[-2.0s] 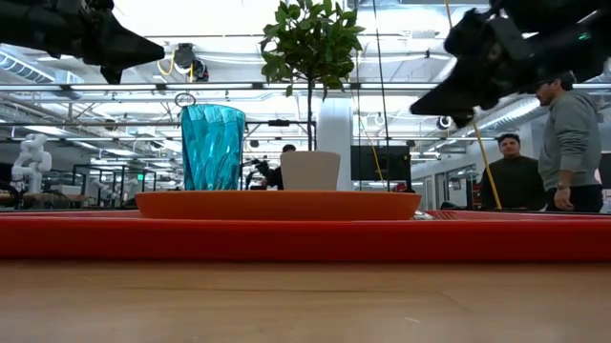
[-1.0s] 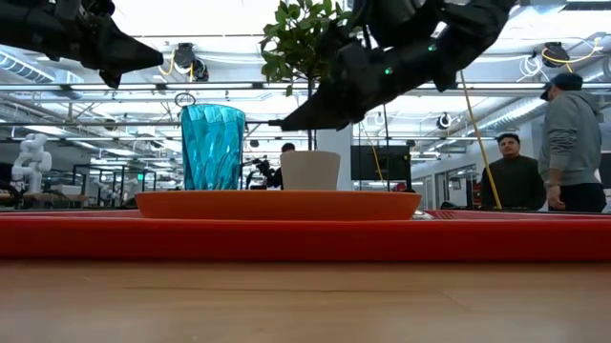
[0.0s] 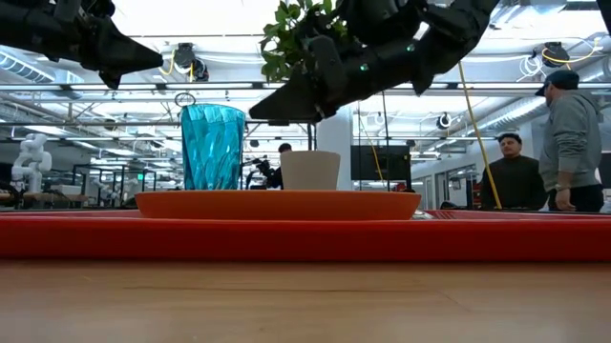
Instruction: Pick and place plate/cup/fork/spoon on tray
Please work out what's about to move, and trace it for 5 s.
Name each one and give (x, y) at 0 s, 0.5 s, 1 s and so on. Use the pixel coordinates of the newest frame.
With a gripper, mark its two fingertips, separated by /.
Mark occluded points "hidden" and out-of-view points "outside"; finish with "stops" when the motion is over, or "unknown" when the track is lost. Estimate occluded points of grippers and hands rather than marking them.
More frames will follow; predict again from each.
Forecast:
robot's right gripper: (253, 115)/(253, 115) (250, 118)/(250, 118) (244, 101)/(244, 101) (239, 136)/(239, 136) (237, 136)/(237, 136) (235, 149)/(235, 149) (235, 145)/(235, 145) (235, 144)/(235, 144) (235, 141)/(235, 141) (234, 151)/(234, 151) (220, 153)/(220, 153)

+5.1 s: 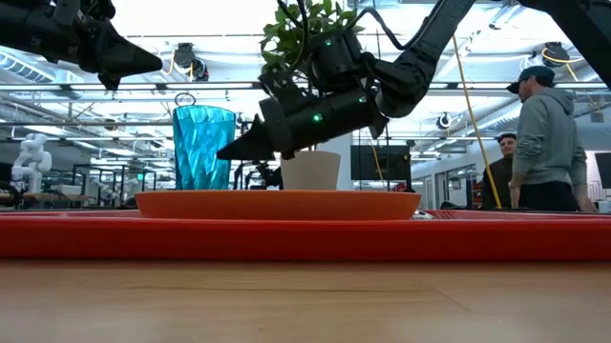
robot's left gripper: (163, 67)/(162, 65) (162, 72)/(161, 70) (159, 68)/(157, 65) (156, 67)/(154, 64) (157, 88)/(155, 85) (151, 82)/(150, 79) (154, 97)/(152, 94) (144, 89)/(141, 85) (141, 87)/(137, 85) (129, 77)/(123, 74) (130, 73)/(125, 71)
robot's right gripper: (220, 155)/(220, 155) (256, 175)/(256, 175) (374, 122)/(374, 122) (439, 118)/(439, 118) (444, 93)/(444, 93) (461, 96)/(461, 96) (471, 108)/(471, 108) (473, 115)/(473, 115) (479, 102)/(479, 102) stops

